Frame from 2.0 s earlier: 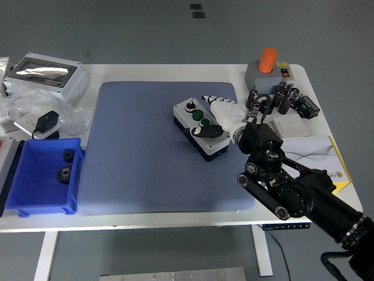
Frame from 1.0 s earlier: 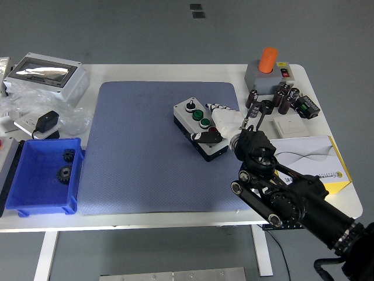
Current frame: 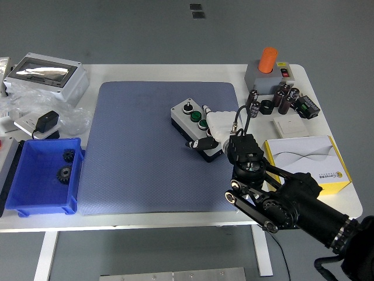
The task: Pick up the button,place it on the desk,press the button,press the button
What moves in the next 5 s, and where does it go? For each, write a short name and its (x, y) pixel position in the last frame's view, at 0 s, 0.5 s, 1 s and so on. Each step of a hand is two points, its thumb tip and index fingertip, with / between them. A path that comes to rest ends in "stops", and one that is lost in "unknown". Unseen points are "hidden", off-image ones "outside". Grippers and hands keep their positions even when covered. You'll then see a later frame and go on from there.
grey push-button control box: (199, 129) (197, 132) (193, 133) (188, 124) (178, 141) (167, 157) (162, 159) stops
white and black robot hand: (186, 144)/(203, 107) (190, 143)/(202, 112) (183, 143)/(196, 112) (181, 136)/(191, 103) (175, 154)/(175, 119) (166, 171)/(160, 135) (161, 174)/(154, 139) (160, 174)/(152, 140) (164, 172)/(151, 139) (171, 169)/(151, 135) (186, 142)/(165, 105)

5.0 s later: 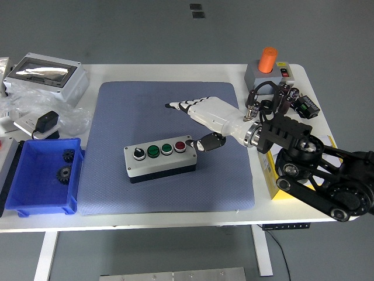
white and black robot hand: (186, 142)/(165, 105) (186, 150)/(171, 140) (178, 150)/(167, 146) (177, 145)/(167, 141) (181, 120)/(168, 114) (211, 115)/(204, 100) (215, 129)/(224, 98) (232, 120)/(239, 94) (254, 105)/(259, 82) (279, 99)/(277, 72) (267, 101)/(276, 71)

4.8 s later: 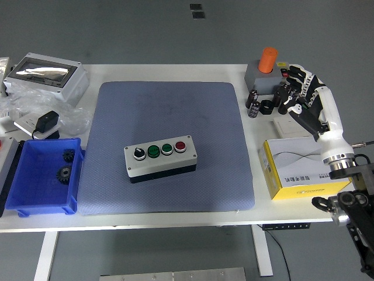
grey push-button control box: (161, 159) (161, 159) (161, 159) (161, 159) (161, 159) (161, 159) (161, 159) (180, 145) (203, 131) (209, 128) (209, 128)
white and black robot hand: (282, 96)/(289, 67) (244, 108)/(258, 77) (242, 128)/(258, 85) (257, 114)/(282, 69) (260, 109)/(282, 69) (263, 107)/(286, 71) (264, 106)/(285, 71) (262, 106)/(282, 70) (257, 104)/(279, 71) (230, 110)/(246, 74) (208, 119)/(225, 79)
human hand: outside outside outside outside outside outside (87, 70)/(84, 95) (144, 95)/(137, 119) (165, 88)/(158, 106) outside outside

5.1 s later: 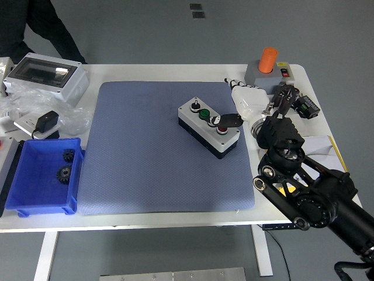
grey push-button control box: (209, 128) (209, 128) (209, 128) (209, 128) (209, 128) (208, 129) (198, 130) (178, 133) (156, 156) (161, 156) (164, 160)
white and black robot hand: (206, 120)/(225, 80) (187, 126)/(207, 91) (191, 128)/(209, 94) (191, 132)/(208, 98) (193, 135)/(210, 102) (193, 138)/(209, 106) (187, 140)/(199, 107) (170, 146)/(174, 110) (153, 171)/(145, 135) (158, 170)/(151, 134) (162, 174)/(154, 140)

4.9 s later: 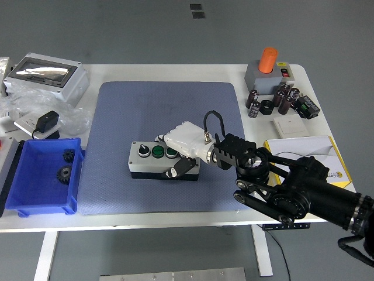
white and black robot hand: (161, 174)/(155, 140) (167, 171)/(153, 139) (173, 171)/(153, 138) (178, 174)/(162, 138) (181, 177)/(166, 138) (188, 163)/(174, 119) (199, 148)/(184, 110) (192, 156)/(176, 144) (185, 152)/(170, 148) (191, 131)/(176, 122) (222, 112)/(217, 96)

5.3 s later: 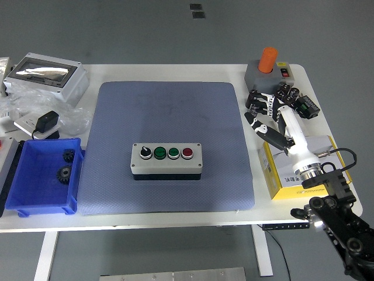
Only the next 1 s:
white and black robot hand: (245, 114)/(251, 93) (271, 109)/(265, 93) (294, 101)/(276, 90)

